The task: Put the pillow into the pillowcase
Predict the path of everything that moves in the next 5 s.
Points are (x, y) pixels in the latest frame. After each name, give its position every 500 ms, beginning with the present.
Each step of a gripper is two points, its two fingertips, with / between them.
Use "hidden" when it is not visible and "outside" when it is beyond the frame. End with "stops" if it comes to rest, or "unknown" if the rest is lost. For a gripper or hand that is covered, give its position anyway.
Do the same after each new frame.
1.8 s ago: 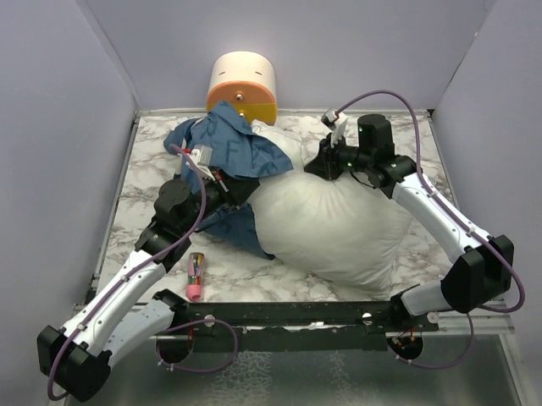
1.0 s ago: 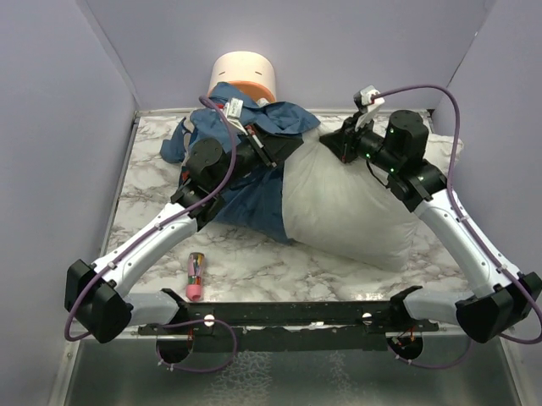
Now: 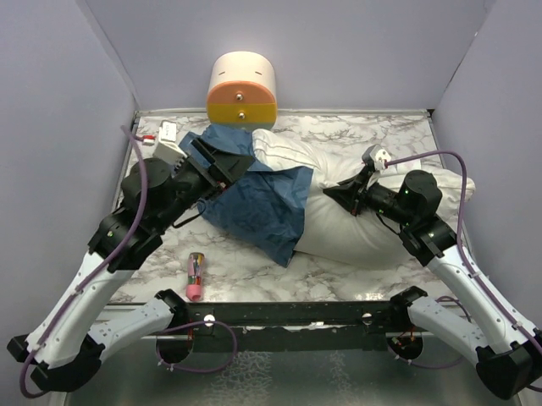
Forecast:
white pillow: (347, 200) (347, 200) (348, 200) (347, 200) (318, 189) (316, 204) (309, 221) (309, 224) (309, 227) (322, 238) (333, 220)
blue pillowcase: (247, 191) (246, 191) (250, 190) (252, 177) (235, 137) (210, 197) (198, 210) (200, 218) (198, 224) (198, 228) (212, 203)
robot's left gripper: (240, 170)/(255, 158) (268, 167)/(270, 166) (291, 150)/(291, 150) (304, 126)/(304, 126) (291, 107)/(291, 107) (242, 214)/(251, 209) (200, 210)/(213, 205) (202, 205)/(217, 199) (206, 208)/(207, 208) (222, 221)/(222, 221) (237, 208)/(237, 208)
robot's right gripper: (324, 189)/(325, 188) (324, 190)/(325, 189) (320, 190)/(321, 188) (304, 164)/(305, 163) (304, 129)/(305, 128) (281, 223)/(281, 221) (289, 244)/(290, 240) (291, 251)/(291, 247) (288, 252)/(288, 247) (260, 225)/(262, 195) (261, 201)/(262, 199)

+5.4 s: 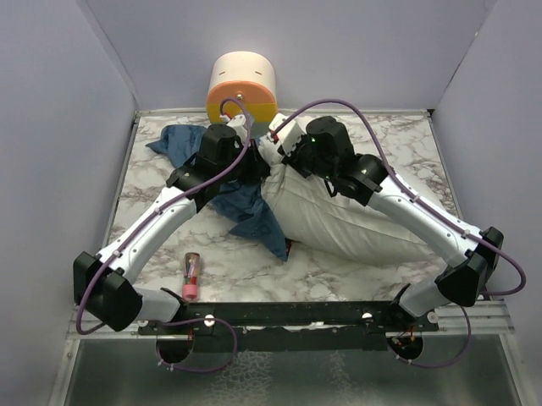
white pillow: (343, 205) (339, 210) (335, 216) (335, 216) (335, 216) (335, 216) (337, 215) (339, 215) (340, 215) stops
robot's left gripper: (273, 171)/(273, 171) (254, 198)/(266, 198) (237, 208)/(242, 208) (230, 213)/(237, 212) (235, 215)/(235, 215) (227, 215)/(238, 215) (232, 211)/(232, 211) (253, 213)/(253, 213) (260, 226)/(260, 226) (262, 224)/(262, 224) (264, 213)/(264, 213)
robot's right gripper: (285, 155)/(286, 153) (284, 204)/(285, 201) (270, 224)/(276, 207) (255, 216)/(262, 200) (262, 206)/(263, 205) (262, 208)/(263, 207) (261, 208)/(262, 208) (251, 206)/(252, 206) (256, 208)/(259, 204) (283, 225)/(289, 199) (275, 219)/(281, 199)

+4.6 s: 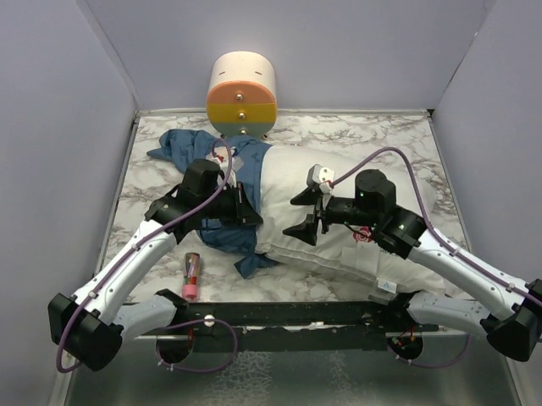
white pillow: (340, 215) (345, 213) (341, 215) (336, 217) (332, 220) (332, 220) (331, 221) (331, 221) (331, 223) (333, 226) (335, 229)
blue pillowcase: (222, 191) (223, 190) (220, 190) (216, 192) (215, 195) (215, 195) (217, 195) (219, 196) (220, 198) (220, 203) (220, 207)
robot's left gripper: (263, 221)/(263, 221) (265, 209)/(265, 209) (274, 195)/(274, 195) (247, 227)/(261, 225) (244, 157)/(263, 160) (243, 139)/(261, 141) (250, 156)/(263, 157) (260, 150)/(260, 150) (288, 155)/(288, 155) (285, 180)/(285, 180) (281, 183)/(281, 183)
robot's right gripper: (283, 229)/(290, 201) (276, 209)/(280, 201) (269, 190)/(270, 189) (272, 235)/(279, 212) (285, 158)/(309, 139) (290, 168)/(302, 162) (294, 174)/(301, 170) (294, 173)/(297, 171) (297, 162)/(298, 161) (300, 190)/(303, 186) (302, 163)/(321, 143)

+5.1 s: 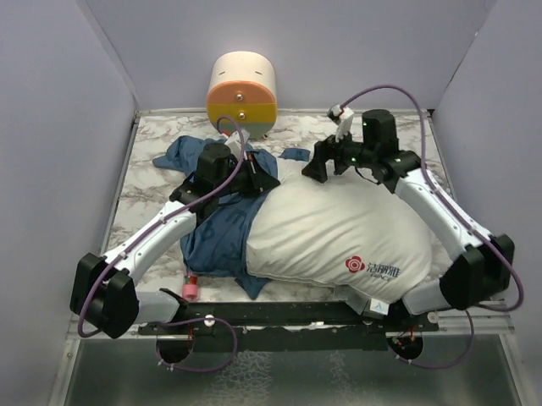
white pillow: (335, 230) (333, 210) (342, 192) (348, 190) (347, 193) (346, 193) (346, 193) (346, 191) (344, 192) (343, 197) (341, 198)
blue pillowcase: (220, 208) (229, 189) (238, 166) (240, 164) (237, 170) (235, 173) (234, 173) (235, 172) (233, 173) (228, 175) (227, 176)
robot's left gripper: (280, 183)/(280, 183) (285, 163)/(285, 163) (288, 130)/(288, 130) (258, 201)/(267, 201) (239, 142)/(255, 139) (258, 151)/(268, 151) (256, 151)/(266, 152) (263, 150)/(263, 150) (286, 150)/(286, 150) (279, 177)/(279, 177) (278, 172)/(278, 172)
robot's right gripper: (302, 171)/(321, 156) (305, 172)/(306, 171) (320, 129)/(321, 128) (303, 191)/(304, 190) (301, 190)/(302, 189) (301, 189)/(302, 188) (301, 188)/(301, 187) (301, 188)/(301, 186) (290, 177)/(291, 176) (293, 178)/(307, 156) (304, 168)/(314, 158)

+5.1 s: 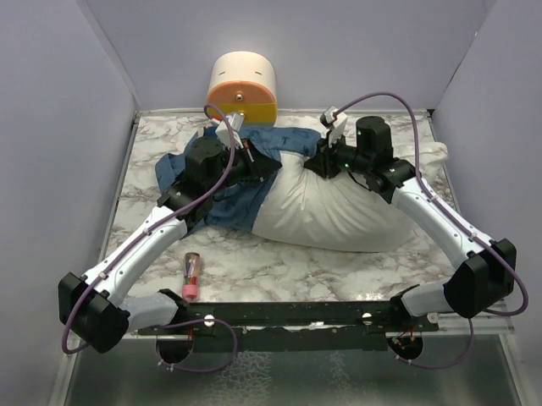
white pillow: (340, 198) (341, 195) (342, 184) (339, 167) (335, 154) (335, 154) (335, 153) (337, 148) (330, 144) (326, 153) (322, 160)
blue pillowcase: (227, 176) (228, 174) (229, 168) (230, 154) (228, 142) (227, 143) (226, 146) (223, 170) (221, 209) (216, 194) (212, 185)
robot's left gripper: (282, 164)/(282, 164) (298, 149)/(298, 149) (276, 133)/(277, 132) (240, 124)/(257, 124) (230, 220)/(245, 217) (245, 193)/(258, 192) (259, 185)/(259, 185) (265, 167)/(265, 167) (266, 169)/(266, 169) (271, 163)/(271, 163) (279, 117)/(279, 117)
robot's right gripper: (303, 165)/(306, 162) (299, 147)/(300, 146) (305, 159)/(321, 140) (304, 191)/(316, 172) (303, 219)/(314, 202) (303, 211)/(318, 197) (305, 211)/(321, 197) (307, 197)/(326, 169) (309, 195)/(322, 163) (285, 176)/(286, 175) (268, 157)/(269, 156)

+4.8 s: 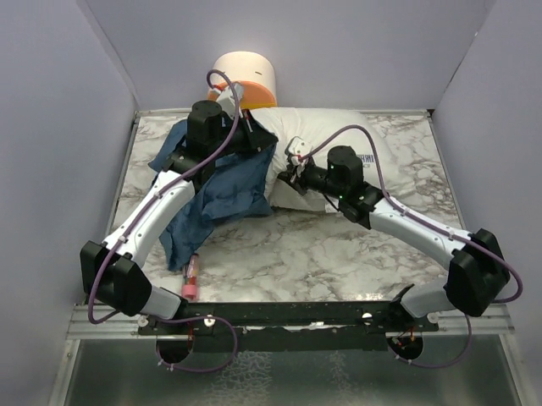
white pillow: (324, 159) (320, 163) (315, 165) (309, 164) (306, 159) (310, 150) (313, 145) (313, 162) (314, 172) (321, 176) (318, 170)
blue pillowcase: (213, 184) (210, 185) (206, 185) (201, 177) (200, 174) (204, 178) (207, 181) (208, 181) (214, 183) (219, 193) (221, 189)
robot's left gripper: (278, 138)/(278, 138) (275, 129)/(276, 129) (247, 147)/(262, 145) (225, 211)/(243, 206) (225, 200)/(245, 197) (242, 181)/(242, 181) (275, 166)/(275, 166) (257, 144)/(257, 144) (258, 115)/(258, 115) (256, 129)/(256, 129) (255, 118)/(255, 118)
robot's right gripper: (274, 174)/(275, 172) (267, 165)/(269, 164) (257, 163)/(259, 162) (252, 159)/(253, 158) (251, 159)/(253, 159) (249, 153)/(251, 153) (247, 144)/(248, 144) (254, 141)/(255, 140) (260, 129)/(262, 128) (268, 120)/(282, 115) (293, 131)/(317, 107)

